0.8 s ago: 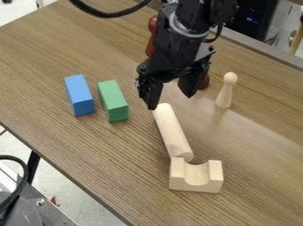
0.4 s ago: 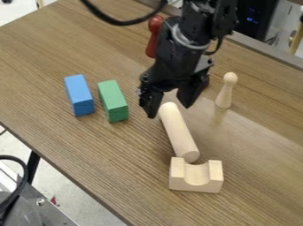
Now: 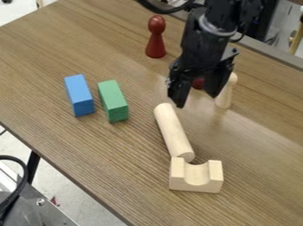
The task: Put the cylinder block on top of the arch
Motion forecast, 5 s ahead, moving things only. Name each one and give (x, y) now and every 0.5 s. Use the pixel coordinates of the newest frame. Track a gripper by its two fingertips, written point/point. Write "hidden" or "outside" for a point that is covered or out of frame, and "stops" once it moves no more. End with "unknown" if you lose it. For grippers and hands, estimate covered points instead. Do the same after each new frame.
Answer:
wooden cylinder block: (174, 133) (175, 133) (176, 133) (176, 133) (175, 133) (177, 133) (180, 134) (197, 119) (188, 124) (191, 146) (203, 156)
wooden arch block: (196, 176) (196, 176) (196, 176) (196, 176) (196, 176) (196, 176) (196, 176) (196, 178) (196, 178) (199, 181) (211, 187)
black robot gripper: (180, 107)/(214, 98) (173, 107)/(208, 99) (168, 108)/(204, 101) (167, 111)/(201, 103) (167, 113)/(199, 105) (158, 121)/(188, 114) (160, 128)/(182, 121) (173, 115)/(200, 107) (166, 117)/(195, 112) (170, 135)/(196, 132) (181, 144)/(208, 141)

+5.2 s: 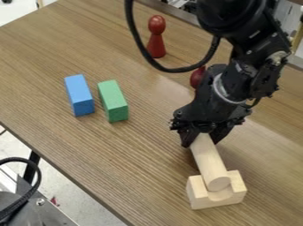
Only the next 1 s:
wooden cylinder block: (208, 159) (213, 163) (213, 162)
black robot gripper: (186, 147)/(213, 144) (190, 150)/(219, 147) (186, 152)/(223, 150)

